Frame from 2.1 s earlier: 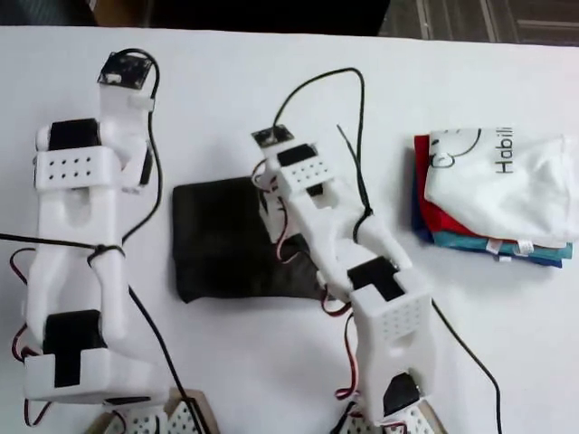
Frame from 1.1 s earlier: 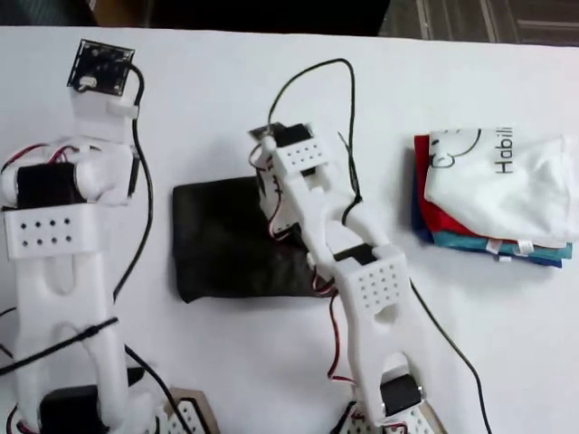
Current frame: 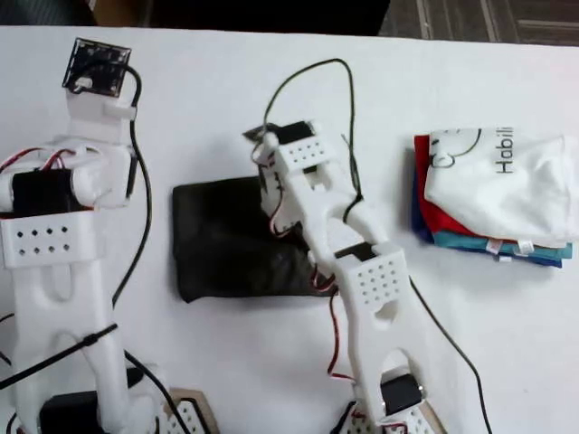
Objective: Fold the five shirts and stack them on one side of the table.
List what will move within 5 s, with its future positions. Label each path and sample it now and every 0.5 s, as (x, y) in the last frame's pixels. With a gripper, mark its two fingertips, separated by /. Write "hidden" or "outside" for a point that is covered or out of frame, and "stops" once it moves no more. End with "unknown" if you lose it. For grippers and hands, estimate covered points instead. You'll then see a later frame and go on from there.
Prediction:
dark green folded shirt: (252, 237) (346, 194) (441, 151) (477, 158) (494, 159) (493, 161) (499, 164) (502, 167) (502, 169) (504, 176) (504, 176)
left gripper: (118, 196)/(128, 197) (124, 204)/(135, 205) (130, 212)/(141, 212) (130, 212)/(141, 212) (130, 212)/(141, 212) (130, 212)/(141, 212) (130, 212)/(141, 212) (130, 212)/(141, 212) (130, 212)/(141, 212) (126, 223)/(137, 224) (130, 283)/(142, 285)
right gripper: (312, 246)/(322, 241) (391, 208)/(401, 203) (470, 169)/(480, 165) (524, 172)/(534, 169) (552, 169)/(562, 167) (549, 172)/(559, 169) (557, 176)/(567, 175) (552, 179)/(569, 179) (529, 181)/(559, 183) (498, 192)/(530, 192) (438, 247)/(461, 245)

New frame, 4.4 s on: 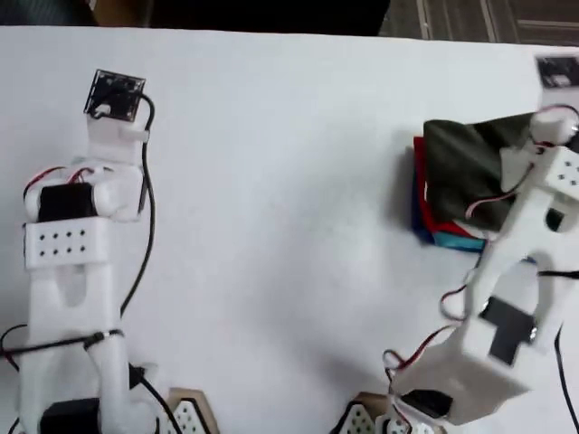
left gripper: (128, 212)/(139, 212) (125, 269)/(137, 271) (149, 324)/(160, 325) (161, 324)/(173, 324) (166, 328)/(178, 330) stops
right gripper: (512, 187)/(546, 188) (447, 227)/(472, 225) (405, 310)/(418, 308) (374, 318)/(386, 316) (362, 314)/(373, 311) stops

